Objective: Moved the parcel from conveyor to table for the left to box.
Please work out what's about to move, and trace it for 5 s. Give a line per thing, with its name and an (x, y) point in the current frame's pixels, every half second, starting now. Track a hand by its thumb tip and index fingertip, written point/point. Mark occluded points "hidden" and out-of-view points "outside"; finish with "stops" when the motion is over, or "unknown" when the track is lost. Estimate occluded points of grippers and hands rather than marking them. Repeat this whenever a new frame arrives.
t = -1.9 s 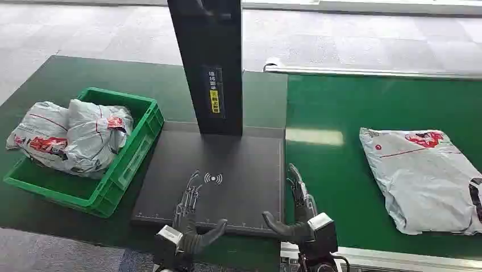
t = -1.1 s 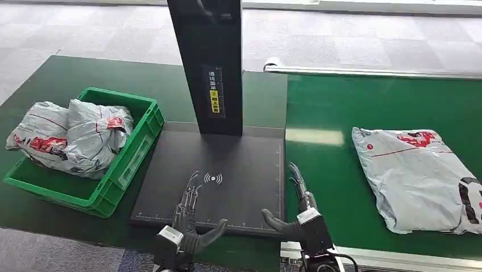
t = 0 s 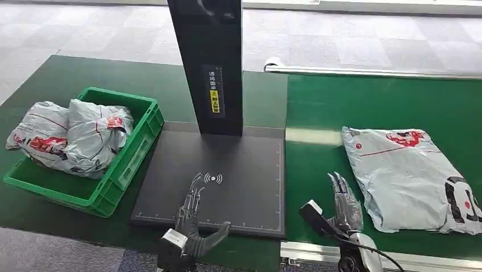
grey plastic parcel with red and black print: (408, 180) (403, 179) (398, 179) (392, 178) (392, 177) (379, 181) (310, 162) (257, 163) (236, 170) (235, 172) (231, 174)
left robot hand: (227, 223)/(201, 174) (230, 224)/(204, 174) (230, 224)/(206, 174) (230, 224)/(206, 174) (229, 223)/(203, 174) (226, 222)/(198, 175) (220, 218)/(187, 176) (214, 216)/(184, 173) (216, 215)/(183, 172) (210, 215)/(176, 172) (198, 220)/(158, 173)
right robot hand: (325, 216)/(330, 174) (328, 214)/(340, 176) (343, 209)/(355, 174) (352, 214)/(366, 180) (357, 214)/(362, 202) (344, 208)/(348, 195) (288, 178)/(290, 164) (237, 183)/(233, 164) (214, 194)/(196, 159) (243, 181)/(250, 125) (285, 183)/(310, 135)

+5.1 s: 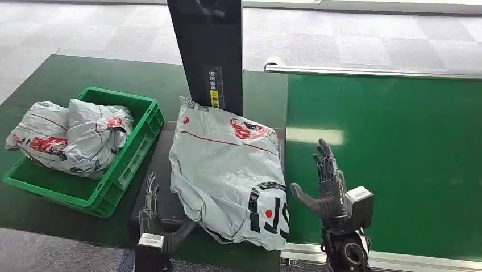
grey plastic parcel with red and black print: (230, 174) (225, 169) (230, 166) (245, 176) (243, 183) (210, 169) (160, 134) (97, 79) (60, 88) (40, 94) (52, 103)
left robot hand: (195, 221)/(154, 173) (180, 189)/(143, 135) (184, 175)/(168, 118) (216, 205)/(222, 173) (222, 224)/(226, 204) (191, 199)/(189, 179) (143, 146)/(141, 127) (89, 93)/(80, 75) (57, 87)/(45, 72) (40, 100)/(26, 84) (96, 101)/(60, 65)
right robot hand: (293, 185)/(321, 140) (294, 203)/(320, 161) (294, 214)/(318, 173) (291, 209)/(316, 168) (289, 205)/(312, 165) (289, 207)/(312, 169) (293, 211)/(317, 176) (298, 213)/(324, 178) stops

